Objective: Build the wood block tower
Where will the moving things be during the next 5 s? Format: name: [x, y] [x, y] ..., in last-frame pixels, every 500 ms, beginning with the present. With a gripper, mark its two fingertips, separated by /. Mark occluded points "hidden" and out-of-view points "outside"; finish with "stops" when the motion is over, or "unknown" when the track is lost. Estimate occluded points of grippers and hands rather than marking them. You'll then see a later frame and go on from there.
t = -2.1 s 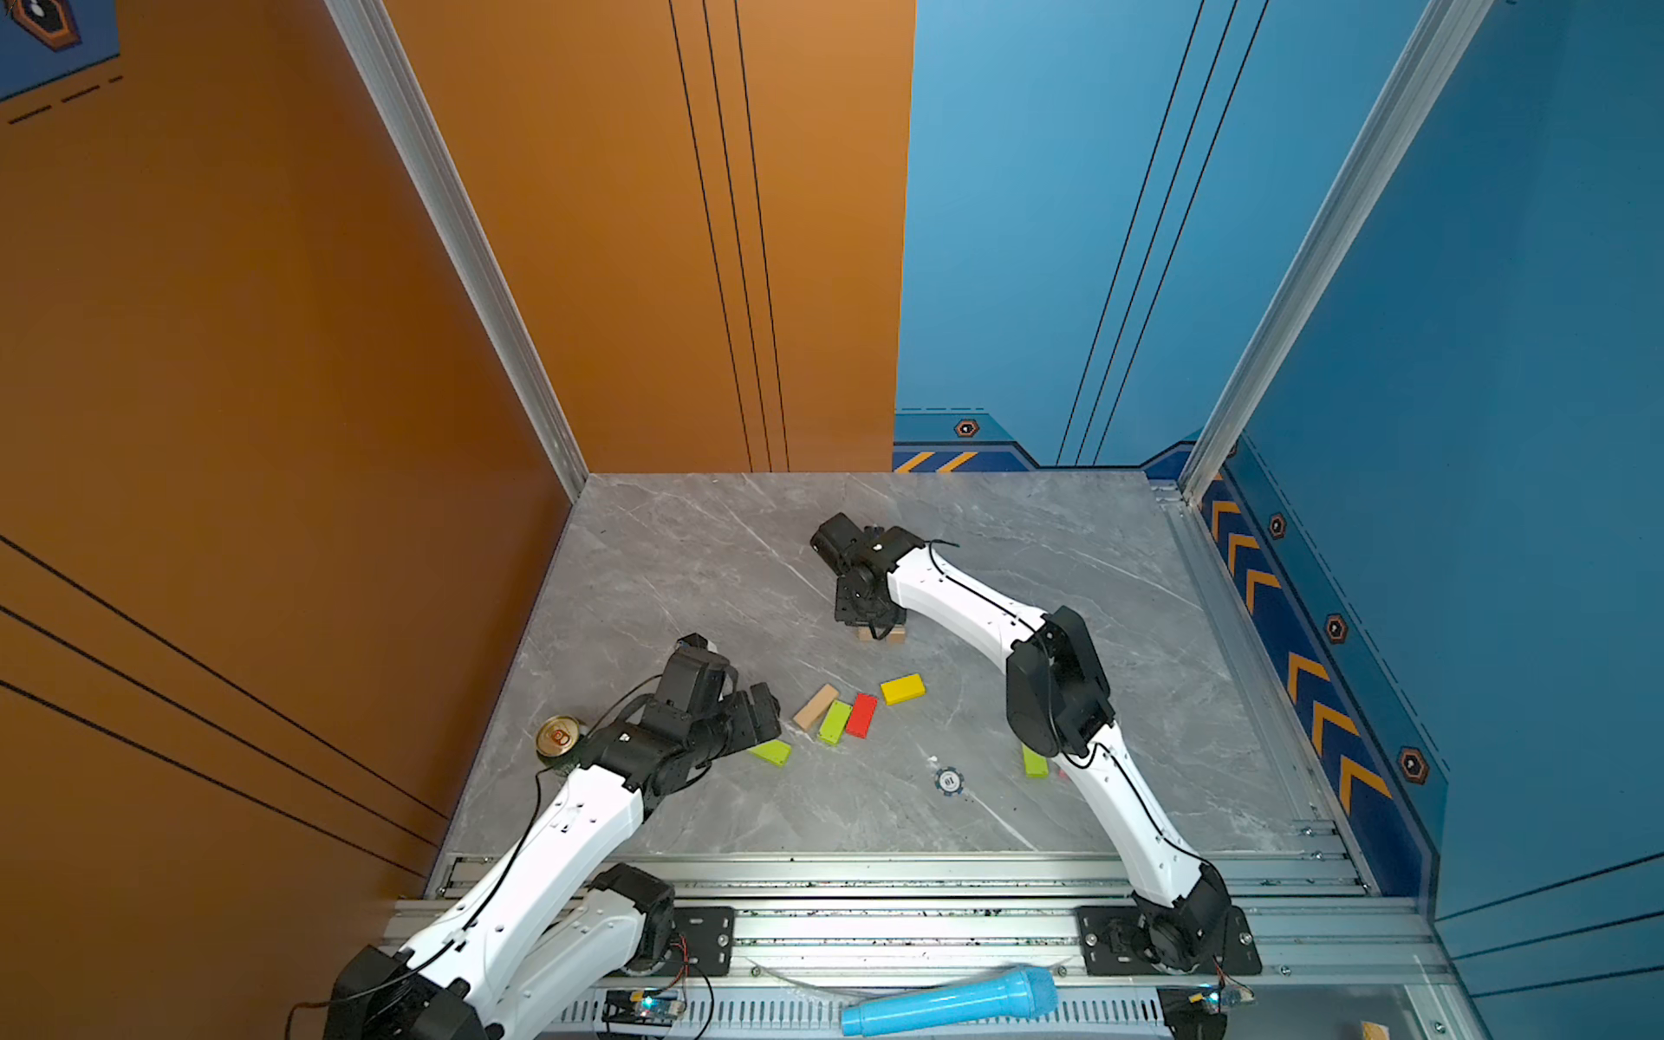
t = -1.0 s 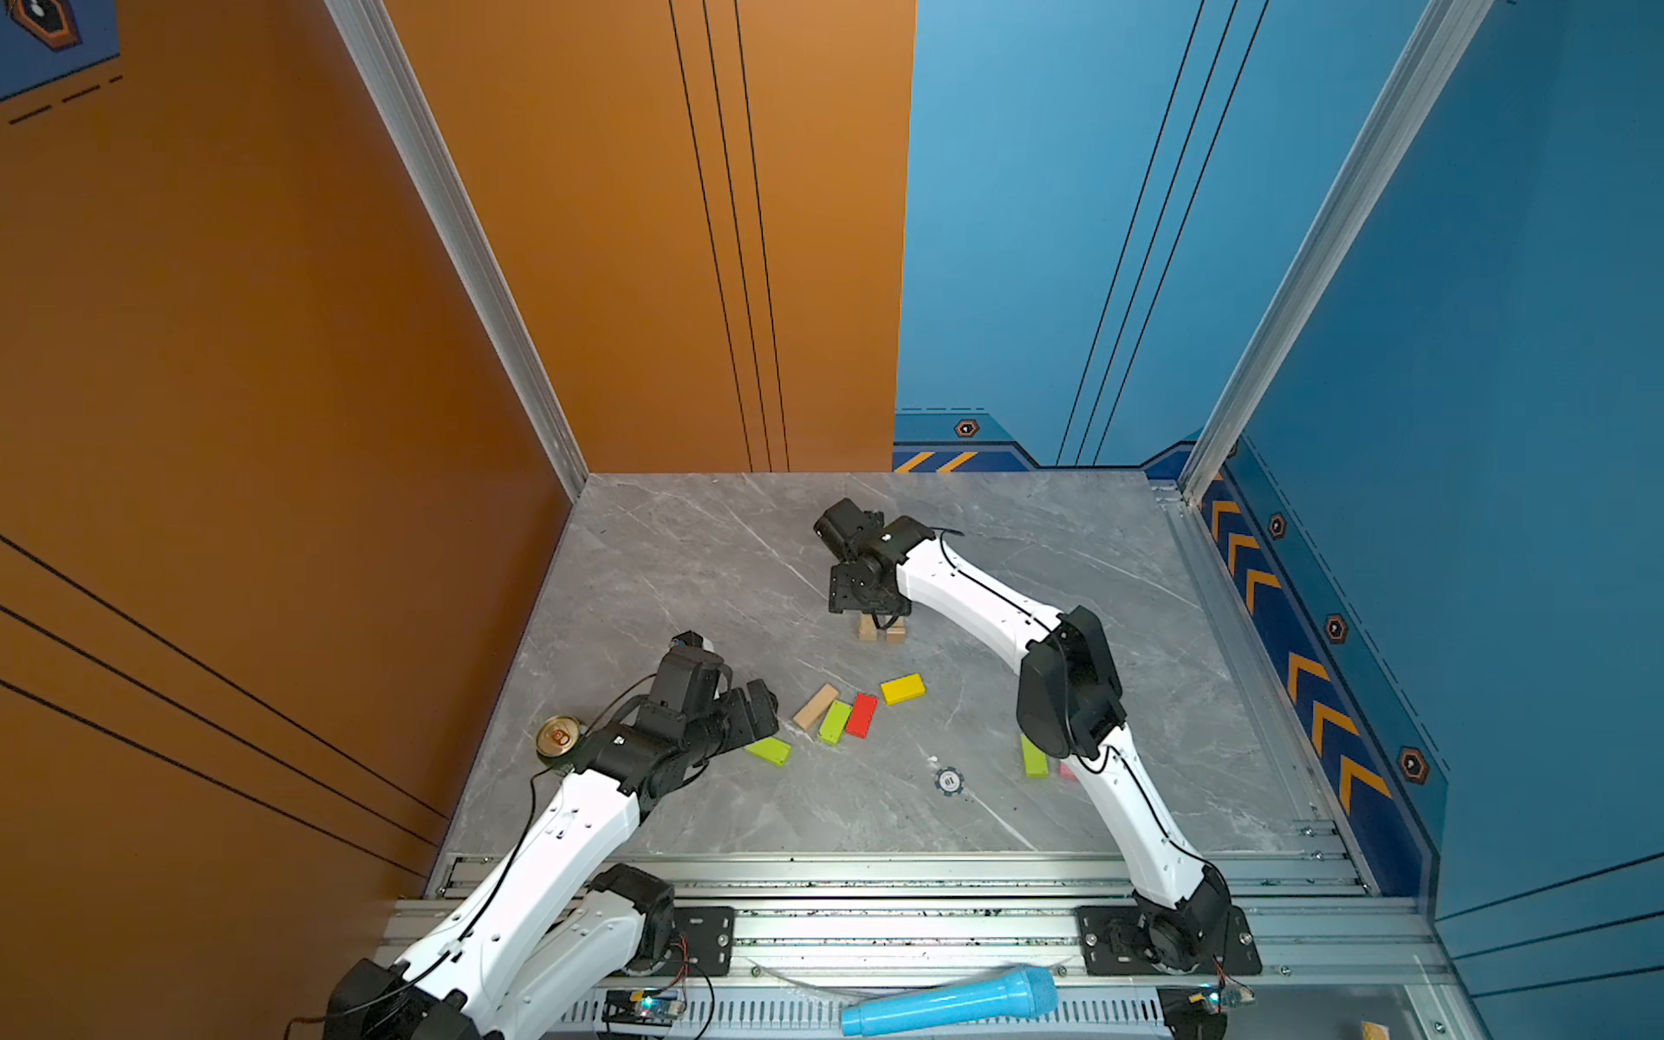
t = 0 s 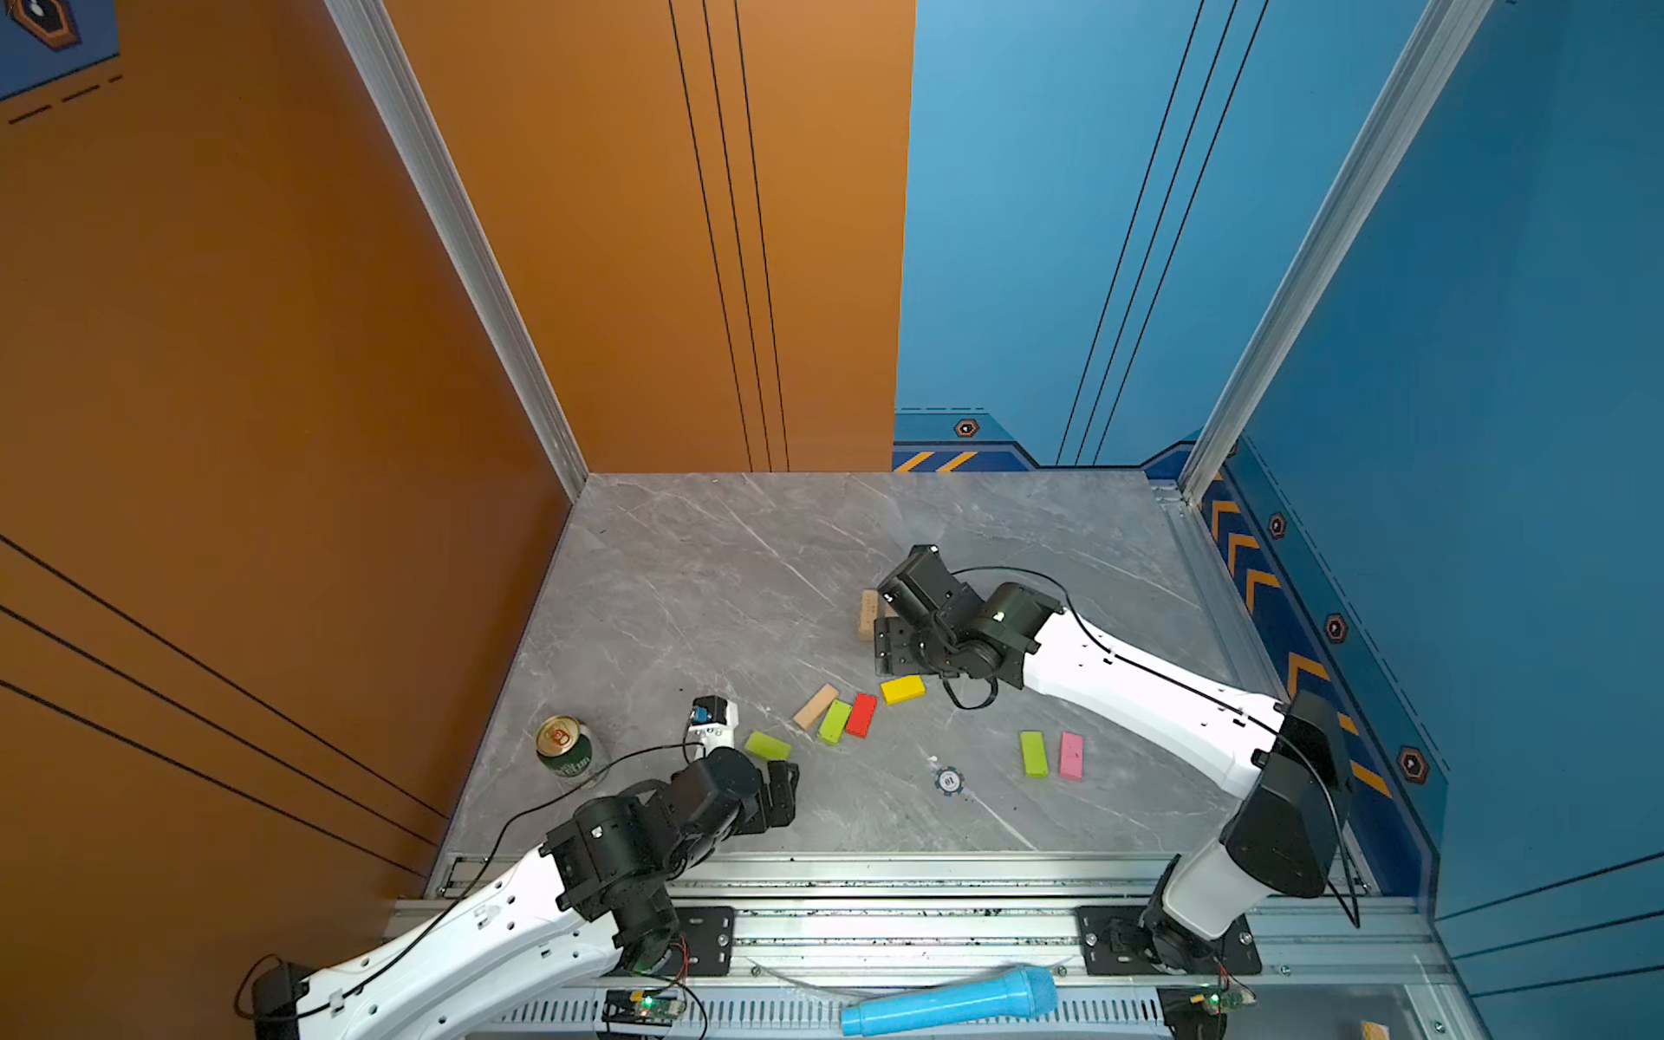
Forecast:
plain wooden plank: [814, 707] [814, 707] hidden hidden hidden [807, 707] [808, 705] [810, 702] [828, 690] [854, 654] [880, 619]
robot's left gripper: [730, 779]/[797, 773] [699, 792]/[765, 775] [691, 797]/[755, 775] [692, 799]/[757, 779] [691, 799]/[756, 778] [691, 797]/[755, 776] [695, 792]/[758, 770] [696, 790]/[758, 768] [700, 788]/[761, 765] [708, 753]/[773, 735] [730, 717]/[794, 701]
robot's right gripper: [877, 649]/[932, 647] [777, 681]/[826, 677] [779, 697]/[827, 696] [784, 714]/[832, 713] [777, 710]/[824, 709] [777, 709]/[824, 707] [785, 709]/[832, 708] [790, 699]/[818, 698] [809, 699]/[826, 698] [819, 662]/[835, 660] [871, 611]/[887, 611]

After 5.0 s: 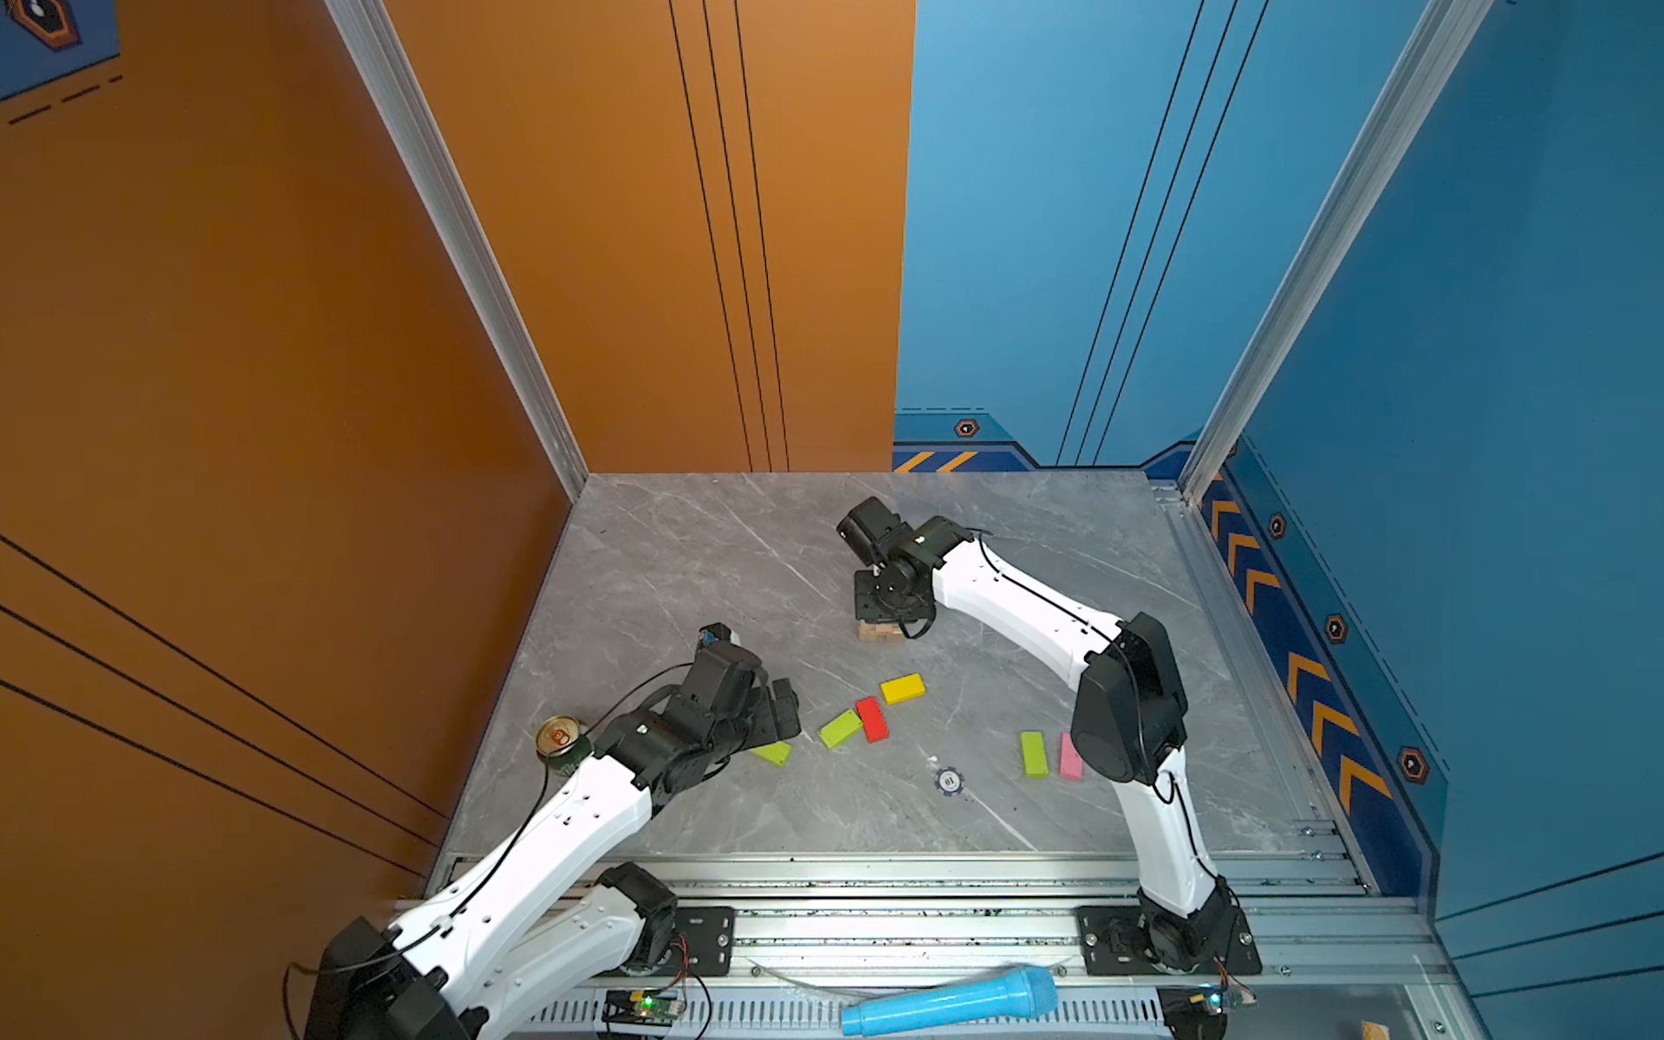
robot's left gripper: [732, 716]/[797, 700] [755, 696]/[818, 683] [757, 697]/[820, 684] [757, 697]/[820, 684] [755, 694]/[818, 681] [755, 694]/[817, 681] [754, 694]/[817, 680] [753, 693]/[816, 679] [752, 687]/[815, 673] [747, 689]/[810, 675] [730, 697]/[792, 679]

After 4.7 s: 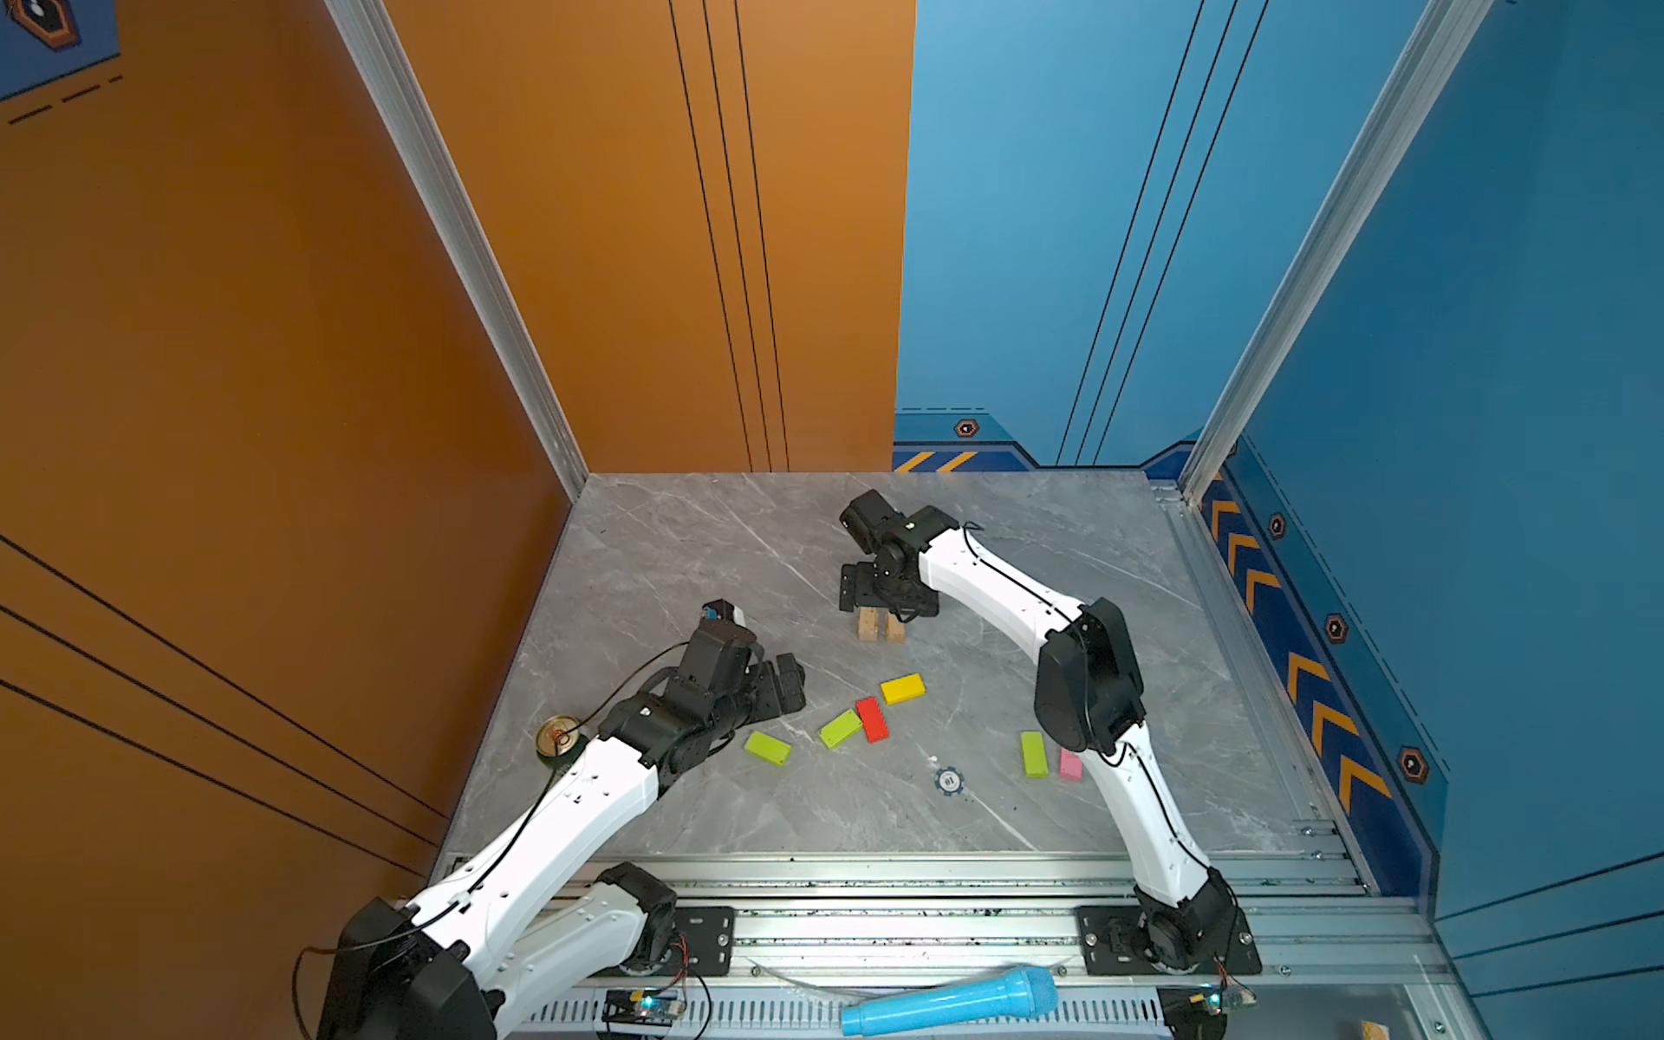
robot's left gripper: [739, 688]/[802, 673] [731, 696]/[792, 678] [731, 698]/[790, 679] [730, 700]/[790, 681] [731, 699]/[790, 679] [730, 697]/[790, 678] [731, 697]/[790, 678] [730, 697]/[790, 678] [727, 697]/[787, 678] [728, 705]/[789, 688] [737, 723]/[802, 712]
robot's right gripper: [852, 604]/[911, 608] [853, 609]/[911, 613] [859, 617]/[911, 620] [860, 622]/[904, 625] [863, 624]/[903, 627] [866, 624]/[902, 626] [866, 623]/[901, 626] [854, 621]/[906, 624] [851, 607]/[906, 608] [851, 609]/[911, 600] [868, 659]/[922, 649]

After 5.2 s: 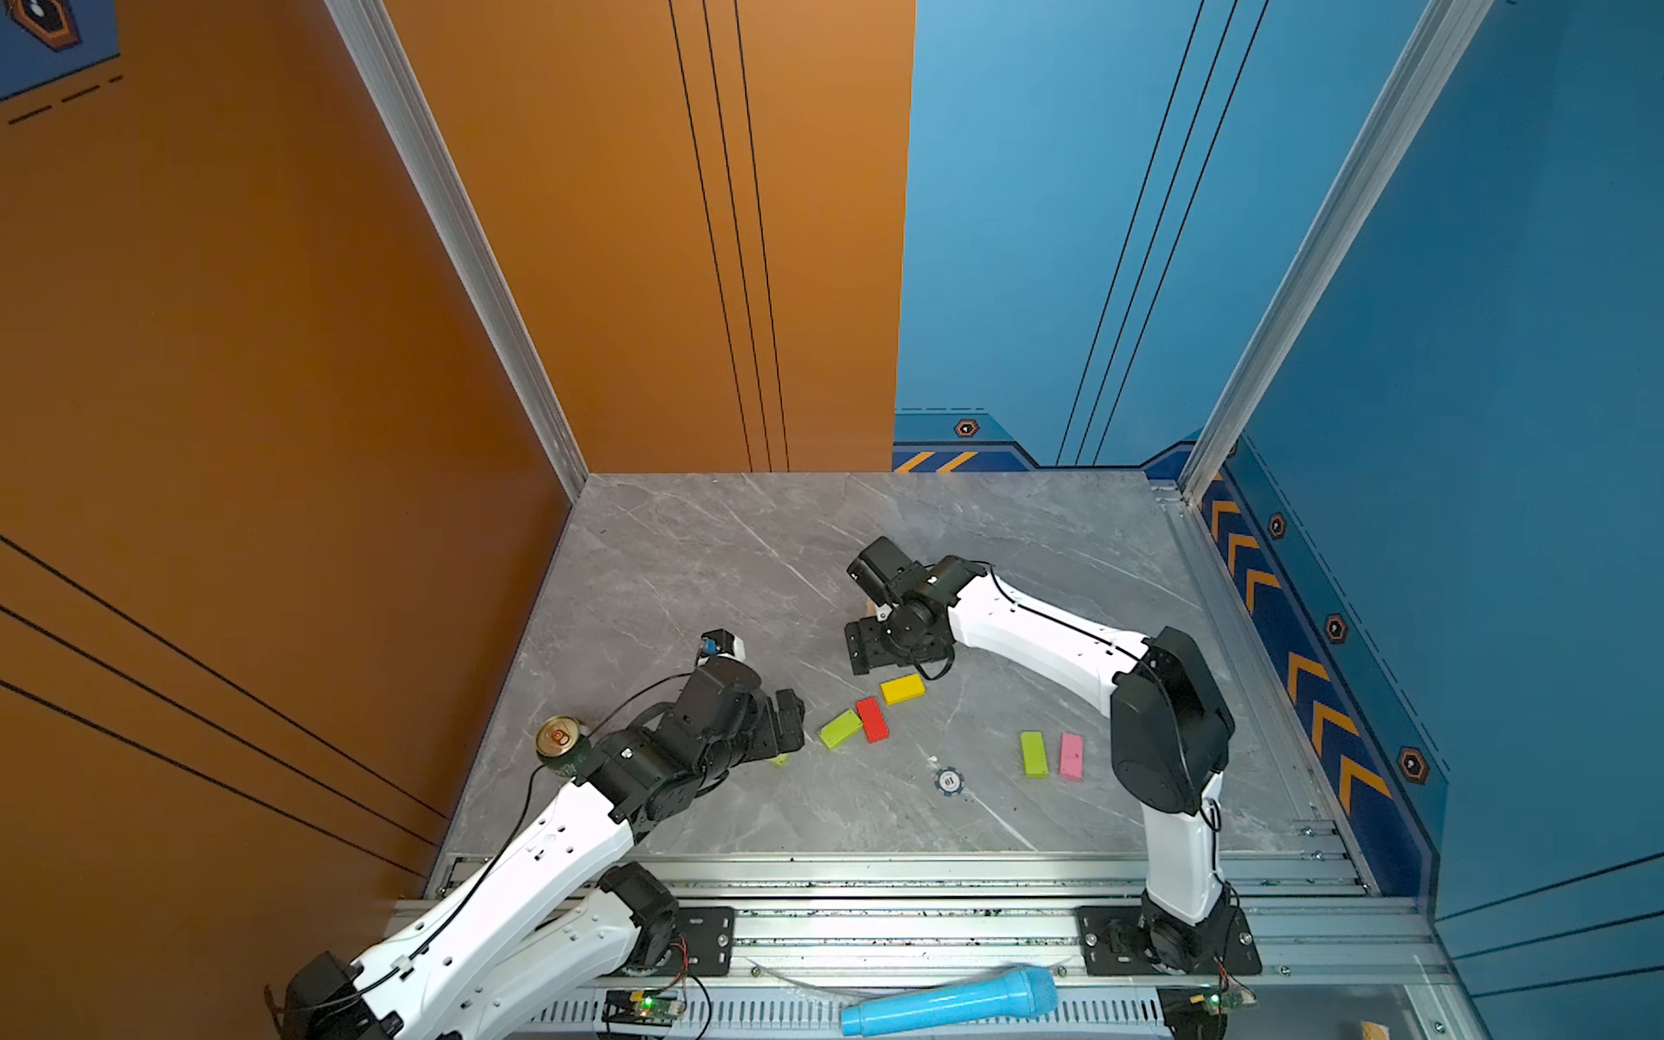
plain wooden plank: hidden hidden hidden hidden hidden [923, 650] [923, 650] [923, 650] [923, 652] [939, 657] [962, 660]
robot's right gripper: [855, 660]/[909, 652] [844, 656]/[895, 650] [839, 650]/[890, 644] [836, 641]/[887, 636] [834, 640]/[885, 635] [840, 638]/[892, 631] [924, 639]/[964, 642] [919, 647]/[952, 653] [917, 645]/[945, 651] [935, 647]/[948, 649] [963, 633]/[972, 631]

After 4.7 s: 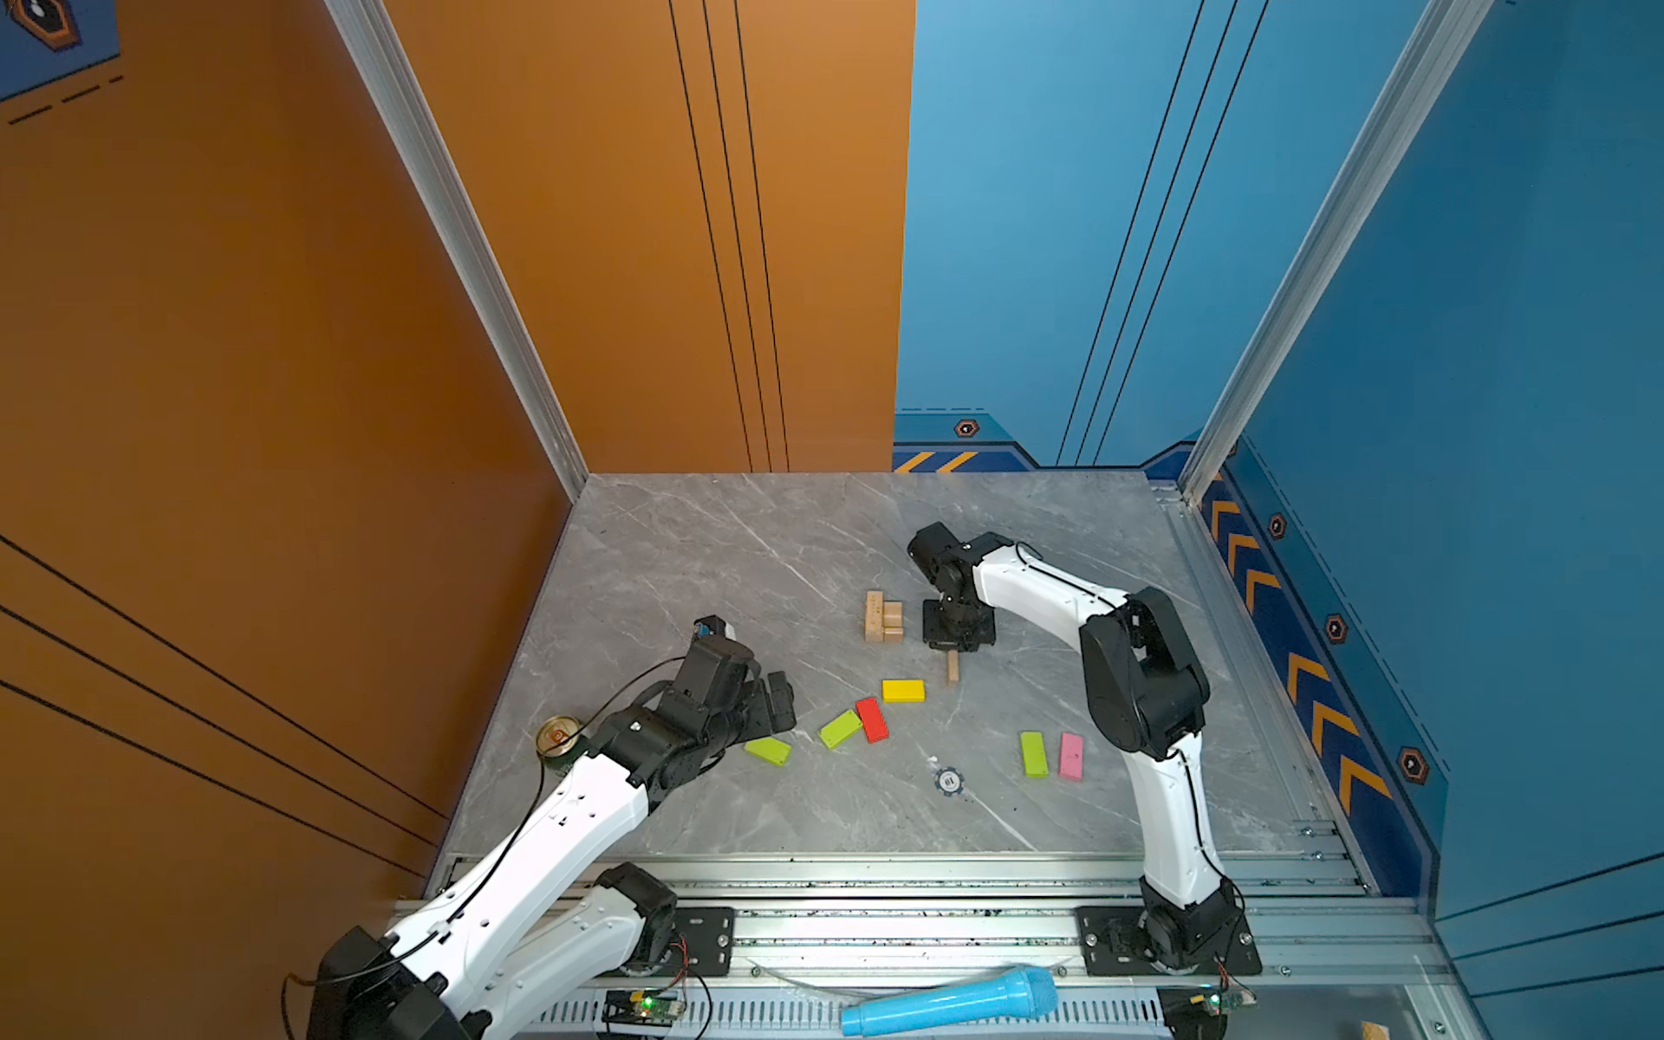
plain wooden plank: [952, 660] [971, 660] [985, 660] [983, 663] [983, 663] [983, 663] [983, 663] [980, 660] [944, 634] [907, 613] [897, 609]
robot's right gripper: [947, 647]/[957, 648] [968, 633]/[976, 630] [976, 648]/[988, 642] [970, 654]/[986, 646] [963, 650]/[993, 644] [959, 660]/[988, 658] [968, 658]/[996, 657] [973, 665]/[988, 664] [934, 623]/[949, 623] [898, 615]/[913, 615] [890, 609]/[905, 609]

